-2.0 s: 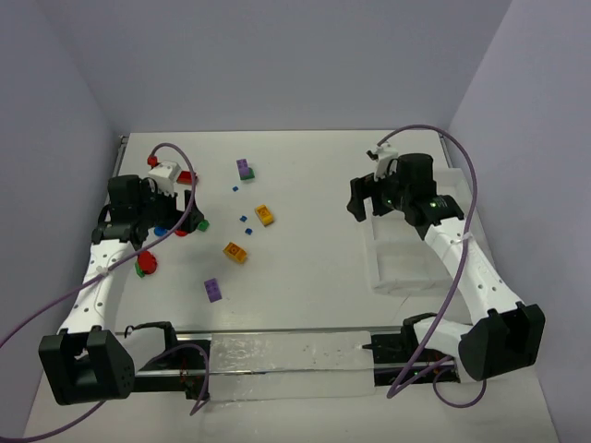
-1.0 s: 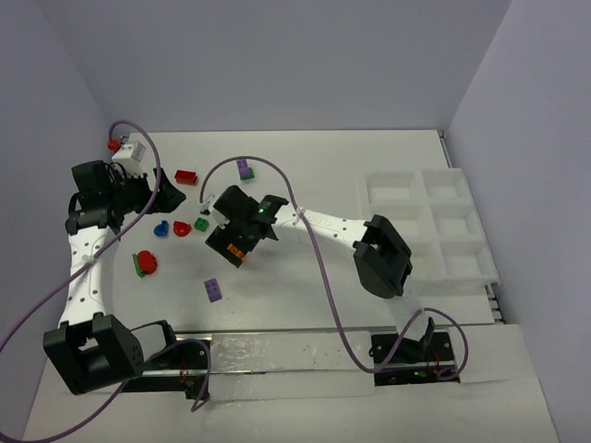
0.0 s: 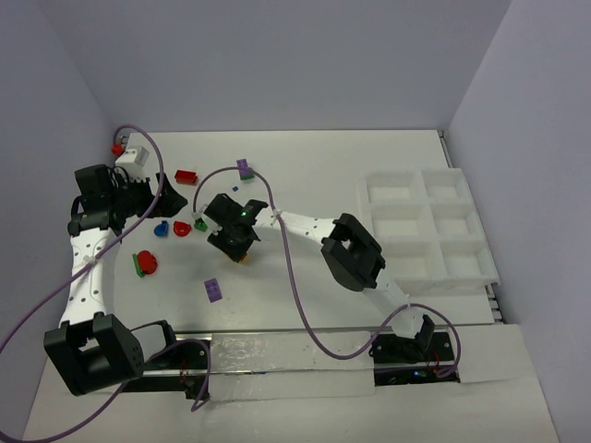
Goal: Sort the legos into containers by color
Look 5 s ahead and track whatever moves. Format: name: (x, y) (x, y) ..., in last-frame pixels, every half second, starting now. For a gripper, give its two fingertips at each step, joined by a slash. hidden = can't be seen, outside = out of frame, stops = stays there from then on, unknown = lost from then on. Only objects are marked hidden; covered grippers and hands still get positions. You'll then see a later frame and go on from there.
yellow sloped lego brick: (237, 253) (381, 184) (440, 171) (443, 183) (445, 189) (447, 189) stops
yellow curved lego brick: hidden (264, 215) (264, 215) (264, 215) (264, 215) (264, 215) (264, 215) (264, 215) (263, 196) (250, 199) (243, 208)
brown flat lego plate: hidden hidden hidden hidden hidden hidden hidden hidden (263, 196) (249, 205) (242, 215)
robot's left gripper: (160, 199)/(186, 200) (182, 197)/(207, 202) (183, 190)/(209, 195) (180, 190)/(207, 195) (180, 189)/(206, 195) (178, 188)/(205, 192) (178, 188)/(205, 192) (178, 189)/(205, 193) (190, 197)/(212, 201) (222, 200)/(228, 209) (237, 206)/(236, 220)
robot's right gripper: (235, 258)/(241, 249) (370, 146)/(382, 142) (437, 175)/(448, 173) (430, 182)/(442, 180) (417, 175)/(443, 171) (286, 201)/(308, 188) (258, 224)/(278, 211) (261, 222)/(272, 214) (264, 218)/(272, 214) (251, 209)/(253, 204) (248, 217)/(248, 213)

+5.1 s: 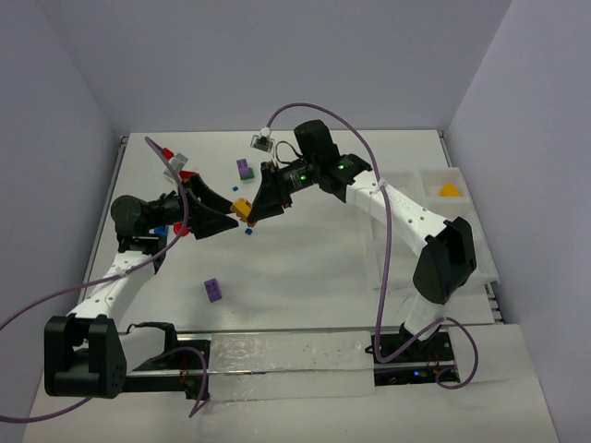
yellow curved lego brick: (243, 209) (242, 211) (245, 210) (272, 186) (363, 158) (437, 185) (442, 191) (437, 194) stops
brown flat lego plate: (242, 216) (241, 218) (242, 220) (245, 226) (239, 201) (248, 196) (254, 194) (261, 196) (269, 205) (264, 201) (266, 199)
robot's left gripper: (239, 207)/(238, 221) (242, 212)/(241, 218) (243, 215)/(242, 219) (244, 227)/(244, 231) (232, 192)/(238, 196) (245, 191)/(251, 195) (247, 190)/(254, 194) (259, 188)/(263, 191) (268, 203)/(269, 202) stops
robot's right gripper: (247, 219)/(248, 215) (246, 223)/(246, 218) (247, 223)/(247, 218) (266, 197)/(267, 194) (387, 163)/(397, 162) (441, 185)/(452, 184) (435, 188)/(458, 186) (387, 165)/(410, 157) (283, 218)/(295, 194) (275, 217)/(284, 201) (273, 211)/(275, 205)

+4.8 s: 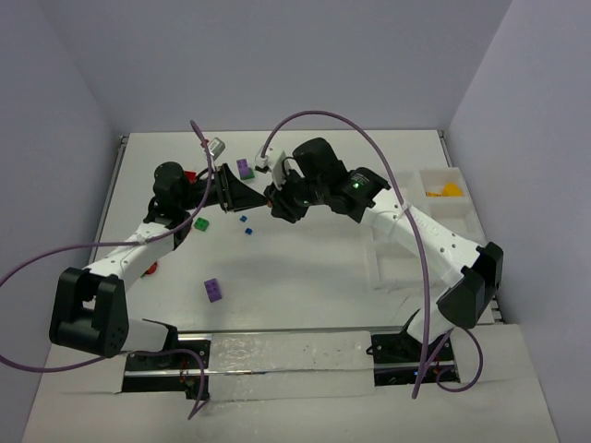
brown flat lego plate: (263, 200) (272, 197) hidden (449, 209) (444, 220) (441, 225) (441, 225) (441, 225) (441, 225) (441, 225) hidden
red rectangular lego brick: (187, 176) (187, 176) hidden hidden (187, 176) (187, 176) (187, 176) (187, 178) (192, 180) (209, 172) (233, 186)
brown flat lego plate: hidden hidden hidden hidden (187, 182) (187, 182) (187, 182) (187, 183) (193, 184) (213, 175) (240, 188)
robot's left gripper: (267, 200)/(267, 199) (262, 202)/(266, 196) (227, 170)/(247, 174) (217, 172)/(240, 177) (197, 171)/(224, 172) (170, 156)/(195, 142) (169, 171)/(188, 153) (174, 187)/(190, 170) (185, 186)/(192, 179) (212, 164)/(217, 158) (245, 199)/(245, 204)
robot's right gripper: (272, 213)/(277, 204) (286, 205)/(289, 201) (439, 213)/(443, 211) (456, 226)/(460, 224) (448, 228)/(466, 218) (423, 194)/(452, 182) (403, 193)/(431, 182) (402, 193)/(431, 182) (401, 193)/(429, 182) (349, 193)/(371, 179) (299, 193)/(309, 180)

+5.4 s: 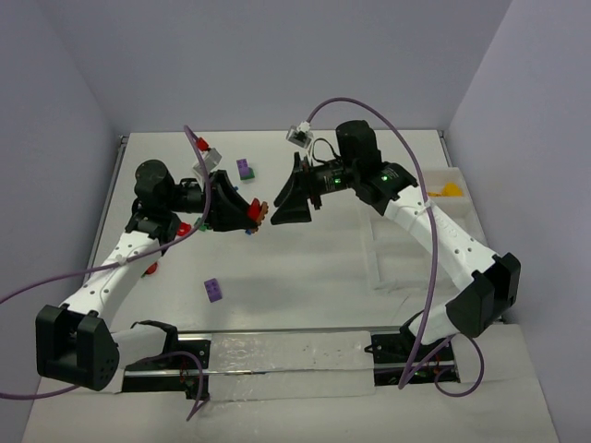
red rectangular lego brick: (254, 213) (258, 215) (259, 218) (260, 221) (261, 222) (250, 210) (253, 192) (255, 189) (252, 198) (257, 211) (259, 217)
brown flat lego plate: (261, 216) (264, 218) (265, 222) (266, 226) (267, 227) (292, 234) (402, 212) (450, 211) (450, 221) hidden hidden
robot's left gripper: (259, 215)/(257, 223) (264, 218)/(261, 226) (265, 219)/(262, 226) (266, 214)/(262, 226) (267, 218)/(265, 223) (252, 202)/(252, 208) (256, 180)/(259, 186) (257, 182)/(262, 186) (254, 191)/(258, 195) (263, 207)/(264, 211) (259, 213)/(263, 219)
robot's right gripper: (271, 219)/(274, 203) (265, 218)/(265, 207) (263, 219)/(263, 211) (266, 224)/(266, 216) (266, 225)/(267, 217) (294, 235)/(297, 227) (419, 197)/(430, 194) (449, 209)/(460, 207) (434, 211)/(464, 207) (332, 189)/(351, 174) (293, 196)/(309, 195)

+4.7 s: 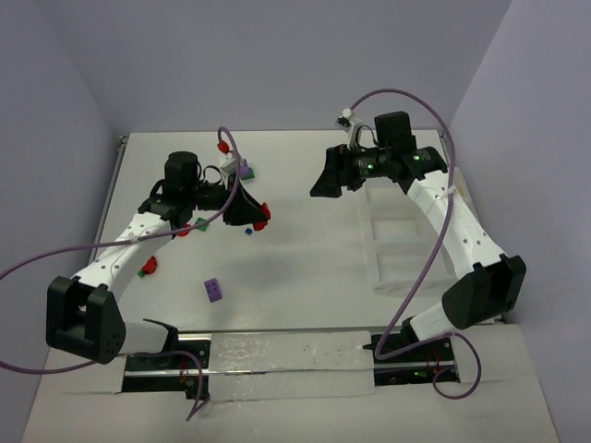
red rectangular lego brick: (261, 217) (258, 218) (260, 220) (263, 222) (306, 203) (373, 225) (440, 248) hidden hidden (464, 269) (464, 269)
robot's left gripper: (266, 211)/(268, 217) (260, 212)/(264, 219) (265, 216)/(268, 224) (265, 213)/(269, 221) (246, 198)/(265, 220) (217, 196)/(244, 208) (212, 199)/(238, 209) (180, 204)/(207, 211) (169, 221)/(185, 231) (170, 212)/(175, 223) (178, 216)/(180, 227)
robot's right gripper: (311, 192)/(327, 183) (276, 207)/(290, 207) (258, 212)/(270, 213) (262, 218)/(263, 218) (306, 198)/(310, 198) (447, 216)/(454, 215) (470, 249)/(477, 248) (459, 252)/(489, 248) (432, 221)/(466, 212) (405, 218)/(436, 209) (399, 216)/(430, 209)

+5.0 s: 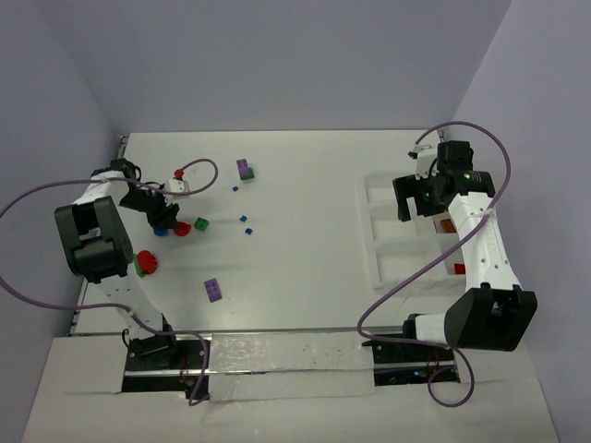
red arch-shaped lego piece: (182, 228) (189, 218) (197, 208) (204, 197) (238, 209) (264, 218) (275, 216) (318, 203) (372, 212) (445, 244) (466, 256)
robot's left gripper: (177, 216)/(180, 227) (183, 221)/(185, 230) (184, 226)/(185, 229) (206, 193)/(207, 197) (256, 208)/(257, 212) (266, 212)/(267, 216) (267, 212)/(268, 216) (256, 193)/(267, 224) (229, 195)/(249, 220) (225, 198)/(247, 218) (198, 194)/(223, 208)
robot's right gripper: (400, 216)/(430, 209) (397, 214)/(427, 207) (380, 209)/(408, 201) (337, 196)/(356, 194) (283, 208)/(294, 208) (267, 207)/(275, 210) (264, 212)/(267, 213) (279, 210)/(281, 211) (418, 216)/(424, 216) (478, 249)/(486, 249) (462, 249)/(486, 249)

